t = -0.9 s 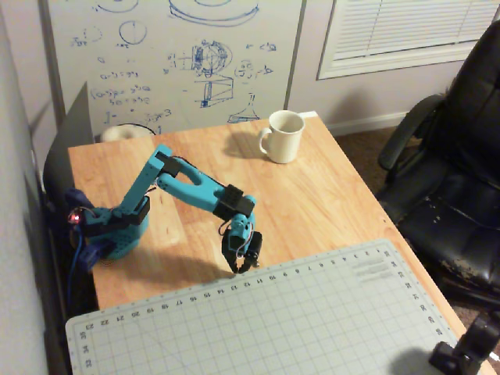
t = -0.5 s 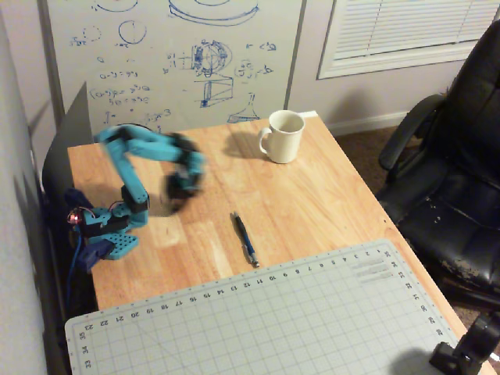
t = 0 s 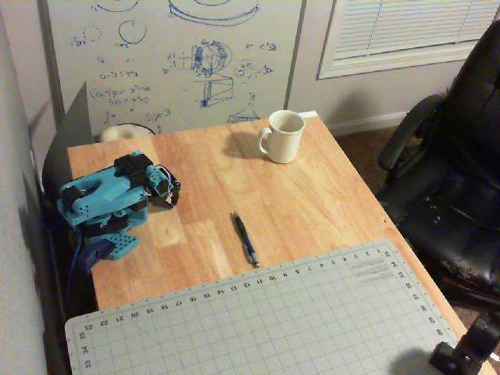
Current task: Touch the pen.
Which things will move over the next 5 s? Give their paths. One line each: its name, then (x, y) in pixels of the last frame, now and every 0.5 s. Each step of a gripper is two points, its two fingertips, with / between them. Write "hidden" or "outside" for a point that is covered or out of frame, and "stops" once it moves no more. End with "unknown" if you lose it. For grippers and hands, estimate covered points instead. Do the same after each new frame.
robot gripper: (170, 208)/(173, 206) (182, 183)/(185, 181) (194, 188)/(197, 186) (197, 203)/(200, 200) (195, 211)/(198, 209) (218, 170)/(221, 167) (241, 177)/(245, 174) (239, 175)/(242, 173) (242, 182)/(246, 181) (241, 195)/(245, 193) (235, 197)/(239, 195)

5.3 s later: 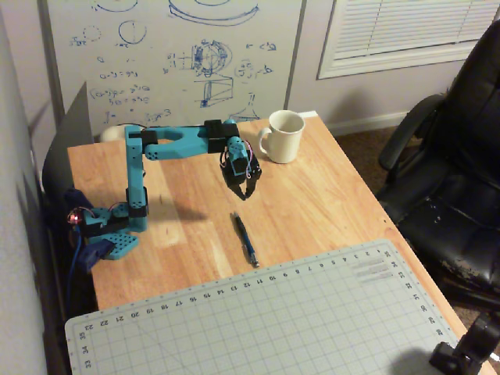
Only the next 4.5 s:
blue and black pen: (245, 239) (245, 239) (245, 239) (245, 239) (249, 233) (252, 224) stops
robot gripper: (243, 200)/(247, 198) (244, 209)/(248, 207) (245, 216)/(250, 213) (241, 219)/(246, 217) (240, 221)/(244, 219) (240, 222)/(244, 220) (242, 223)/(246, 221) (247, 227)/(250, 225) (251, 230)/(255, 229) (251, 230)/(255, 229)

